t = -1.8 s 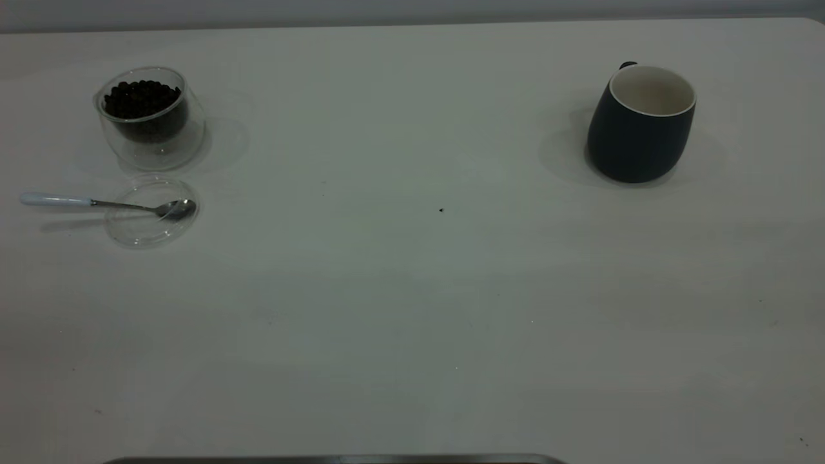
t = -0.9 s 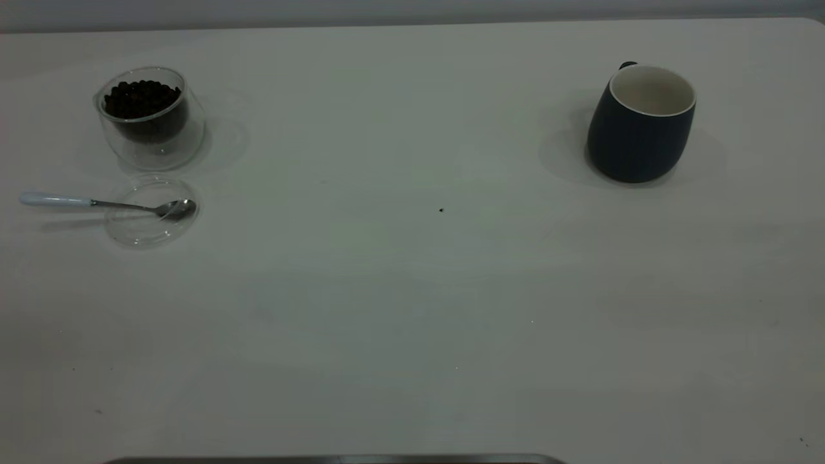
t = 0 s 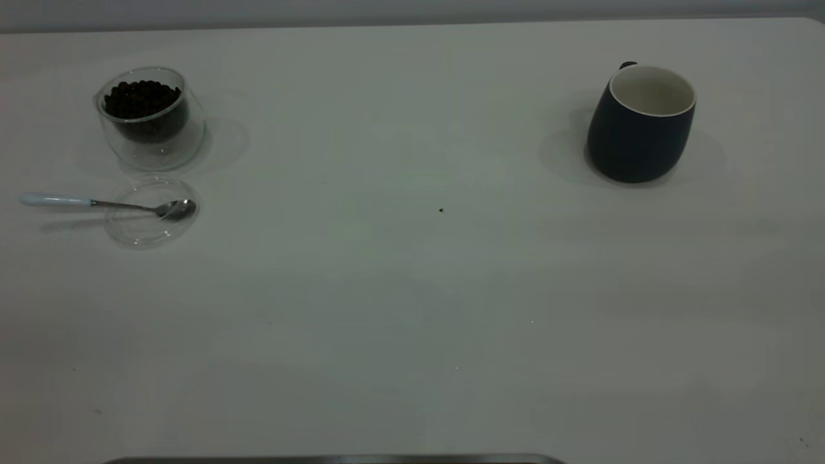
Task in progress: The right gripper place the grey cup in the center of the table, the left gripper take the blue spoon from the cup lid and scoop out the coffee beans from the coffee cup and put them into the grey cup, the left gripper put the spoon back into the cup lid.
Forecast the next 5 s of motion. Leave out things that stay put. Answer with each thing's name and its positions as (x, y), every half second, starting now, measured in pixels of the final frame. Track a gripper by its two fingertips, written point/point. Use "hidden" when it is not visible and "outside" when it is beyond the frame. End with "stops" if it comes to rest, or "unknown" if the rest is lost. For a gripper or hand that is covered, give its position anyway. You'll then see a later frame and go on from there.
dark grey mug: (642, 124) (642, 124) (642, 124) (642, 124) (611, 123) (564, 123) (495, 128) (442, 135) stops
robot's right gripper: outside outside outside (763, 114)/(767, 83) (701, 115)/(701, 81) (646, 126)/(644, 91) (528, 145)/(525, 110) (451, 174)/(447, 138) outside outside outside

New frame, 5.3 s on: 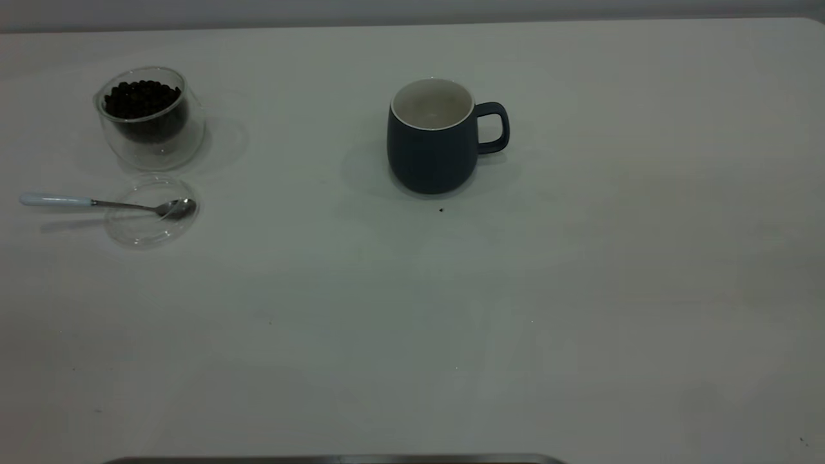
robot's left gripper: outside outside outside outside outside outside outside outside outside outside (5, 188)/(29, 164)

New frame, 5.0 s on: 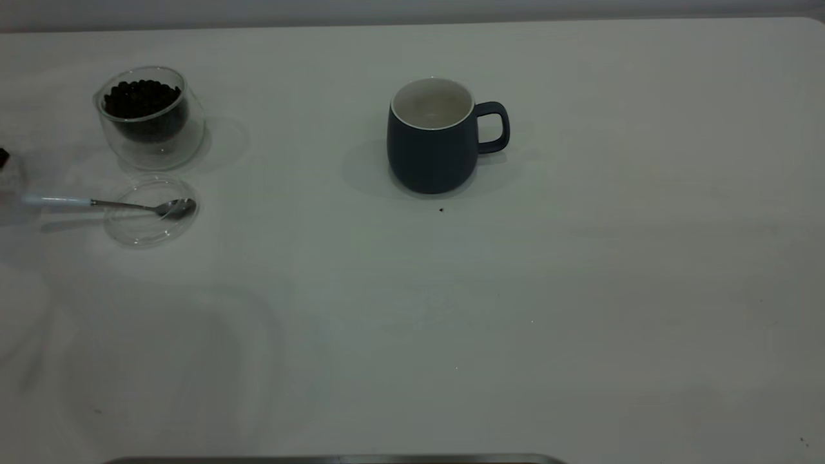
robot's left gripper: (8, 192)/(31, 168) (37, 221)/(56, 199) (77, 219)/(93, 198) (95, 220)/(113, 199) (88, 224)/(106, 204) (82, 229)/(102, 209) (78, 181)/(96, 159) (65, 159)/(96, 139) (69, 206)/(105, 184) (59, 254)/(96, 241) (77, 262)/(112, 251)

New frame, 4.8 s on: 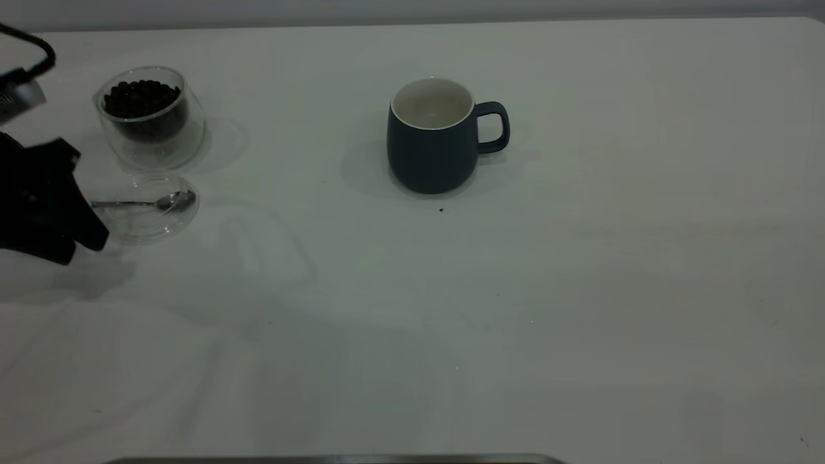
blue-handled spoon: (107, 204) (107, 204) (111, 199) (111, 198) (111, 198) (111, 198) (109, 200) (108, 201) (112, 199) (120, 193) (128, 188)
clear glass lid: (151, 209) (151, 209) (151, 209) (151, 209) (151, 209) (151, 209) (151, 209) (151, 209) (154, 208) (163, 206) (172, 204)
robot's left gripper: (77, 269)/(113, 255) (63, 245)/(100, 237) (69, 234)/(105, 229) (16, 135)/(37, 115) outside (3, 197)/(16, 171) (63, 216)/(78, 194) (71, 204)/(85, 178) (66, 213)/(81, 187) (95, 220)/(109, 196) (103, 204)/(109, 192)

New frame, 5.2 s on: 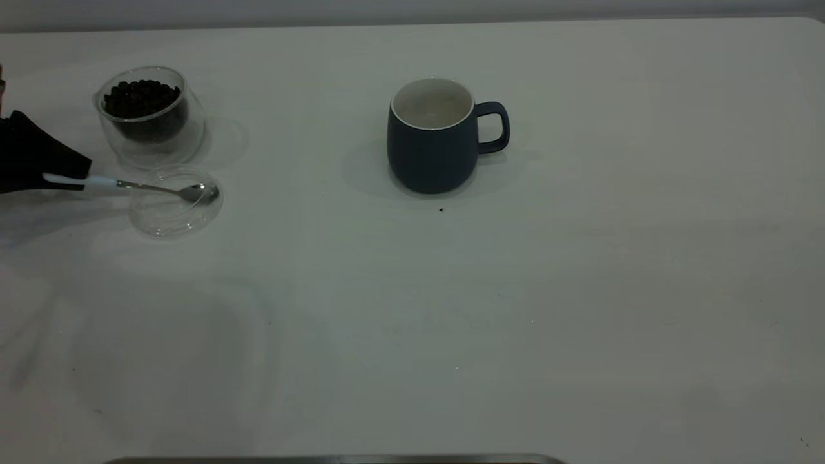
blue-handled spoon: (132, 186) (115, 166) (98, 146) (113, 6) (50, 21) (47, 49) (55, 70) (78, 80) (85, 87) (86, 83) (87, 79)
robot's left gripper: (105, 198)/(109, 190) (83, 180)/(87, 173) (74, 147)/(79, 139) outside (2, 22)/(5, 12) (11, 63)/(15, 56) (28, 55)/(32, 50) (47, 83)/(52, 78) (54, 99)/(58, 92) (51, 113)/(56, 105) (59, 89)/(62, 79)

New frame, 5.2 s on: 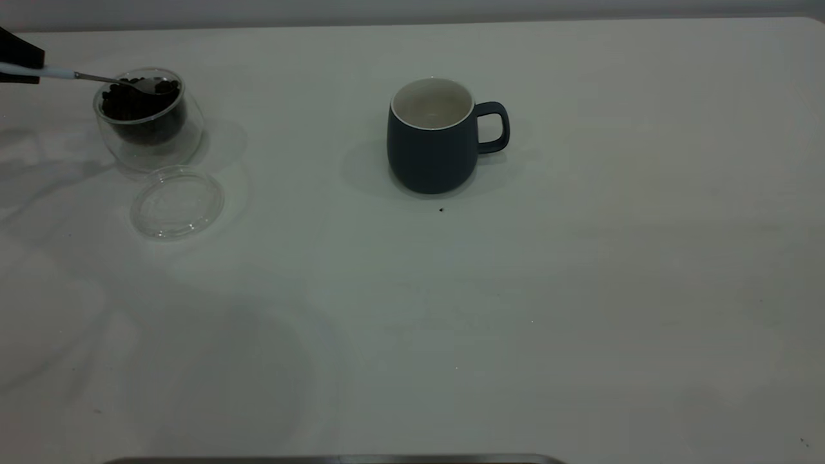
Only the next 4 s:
blue-handled spoon: (88, 77) (80, 61) (72, 45) (145, 22) (244, 20) (318, 31) (352, 43) (365, 50) hidden
robot's left gripper: (59, 89)/(63, 79) (31, 87)/(34, 76) (34, 68)/(35, 56) (118, 45)/(120, 33) (221, 41)/(224, 29) (293, 50)/(296, 39) (324, 60)/(329, 50) (340, 63)/(345, 58) (348, 43)/(353, 38)

